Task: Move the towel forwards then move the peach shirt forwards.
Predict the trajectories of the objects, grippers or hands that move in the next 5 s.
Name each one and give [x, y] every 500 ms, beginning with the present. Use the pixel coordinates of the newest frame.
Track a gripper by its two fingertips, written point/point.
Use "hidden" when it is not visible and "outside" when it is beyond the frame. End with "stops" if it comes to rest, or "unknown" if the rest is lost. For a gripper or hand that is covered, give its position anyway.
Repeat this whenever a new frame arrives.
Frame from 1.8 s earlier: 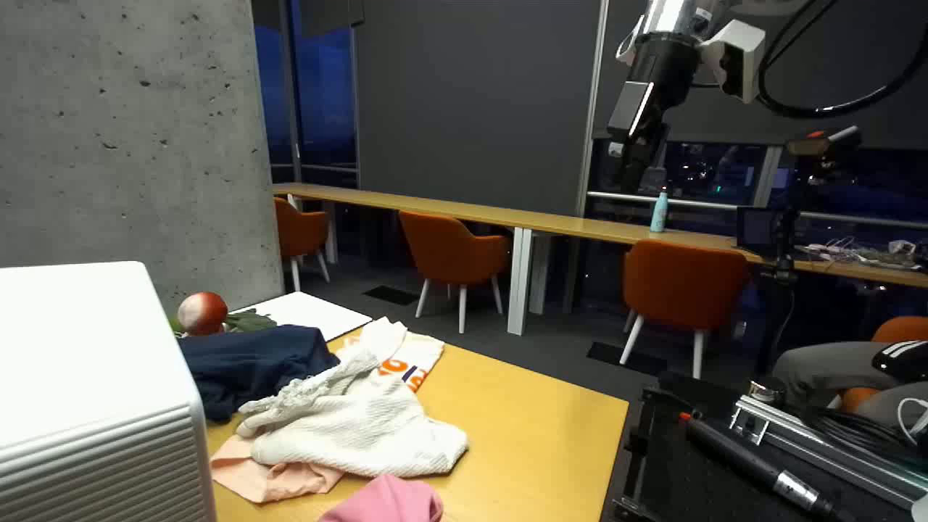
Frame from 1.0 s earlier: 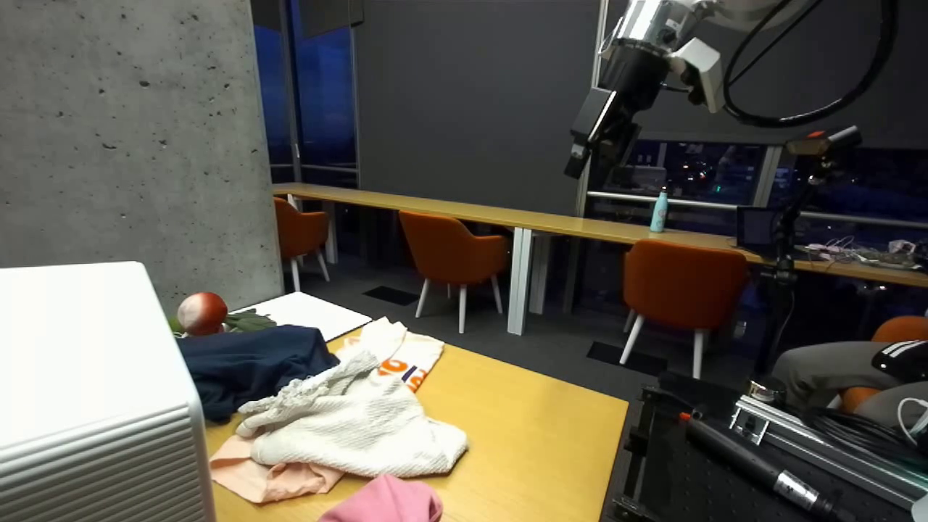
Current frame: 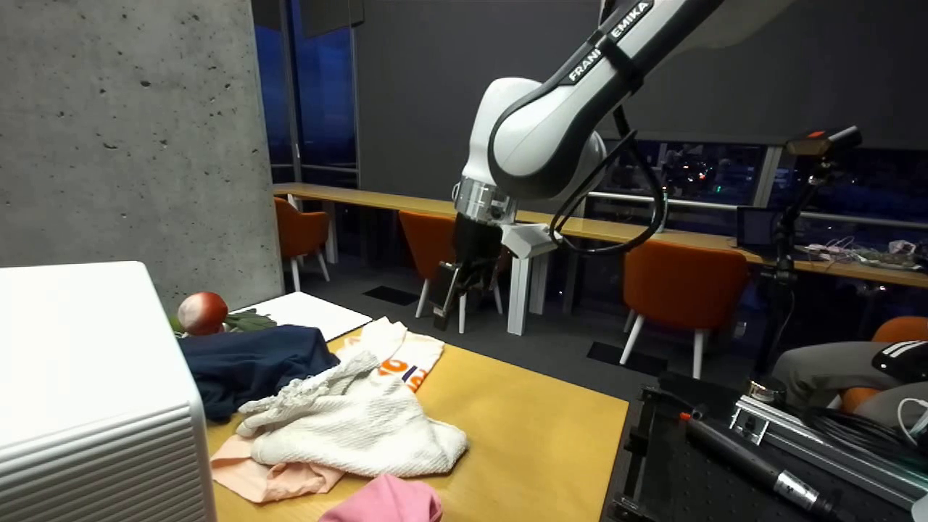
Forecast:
white towel: [355, 422] [355, 422] [355, 422] [355, 422] [355, 422] [353, 419] [365, 422] [419, 425] [472, 427] [508, 432] [508, 434]
peach shirt with orange lettering: [334, 415] [334, 415] [334, 415] [334, 415] [334, 415] [334, 415] [342, 418] [369, 417] [397, 415] [415, 415] [415, 415]
gripper: [469, 312]/[441, 328] [431, 355]/[401, 380] [430, 360]/[401, 387] [445, 403]/[418, 435] [436, 429]/[411, 462] [421, 439]/[410, 452] [438, 437]/[434, 443] [530, 404]/[525, 409] [595, 417]/[591, 422] [608, 443]/[601, 452] [574, 402]/[549, 423]

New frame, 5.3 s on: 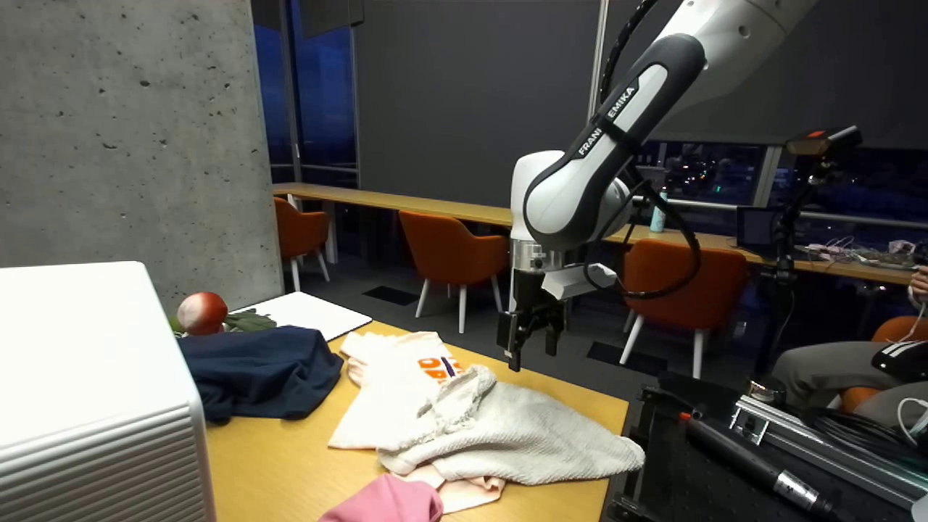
white towel: [508, 434] [508, 434] [508, 434] [507, 433] [505, 432] [503, 430] [484, 414] [432, 386] [404, 383] [399, 389] [397, 391]
peach shirt with orange lettering: [415, 415] [415, 415] [415, 415] [414, 414] [411, 413] [408, 411] [392, 400] [354, 366] [329, 316] [338, 288] [390, 302]
gripper: [550, 356]/[517, 372] [516, 342]/[483, 351] [484, 351]/[451, 360] [453, 338]/[419, 345] [435, 353]/[403, 359] [417, 354]/[404, 357] [381, 330]/[379, 330] [330, 278]/[328, 278] [312, 213]/[310, 213] [332, 166]/[330, 166] [370, 169]/[368, 169]

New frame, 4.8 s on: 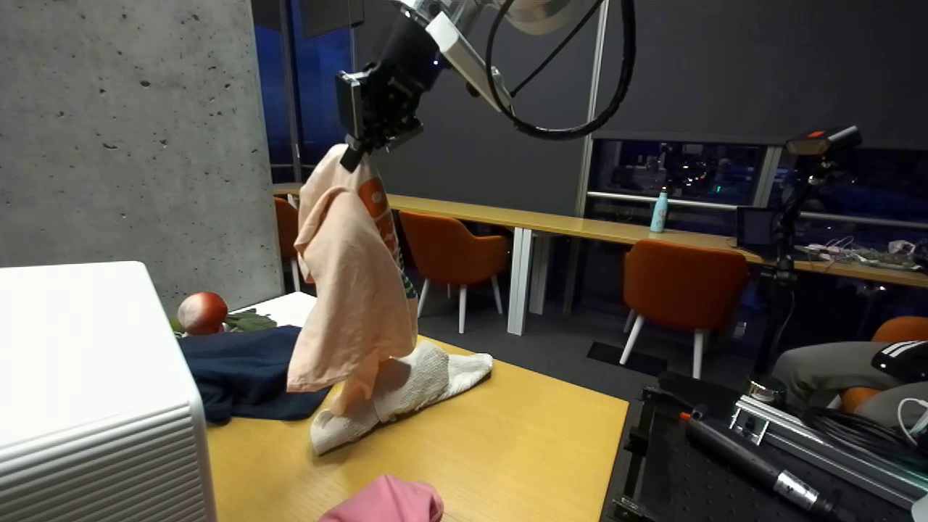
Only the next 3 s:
peach shirt with orange lettering: [352, 281] [447, 333] [532, 385] [548, 433] [548, 449] stops
gripper: [350, 169]/[348, 169] [431, 173]/[429, 173] [522, 263]/[520, 264] [529, 354]/[527, 354] [516, 421]/[515, 422] [506, 416]/[488, 426] [491, 366]/[452, 380]

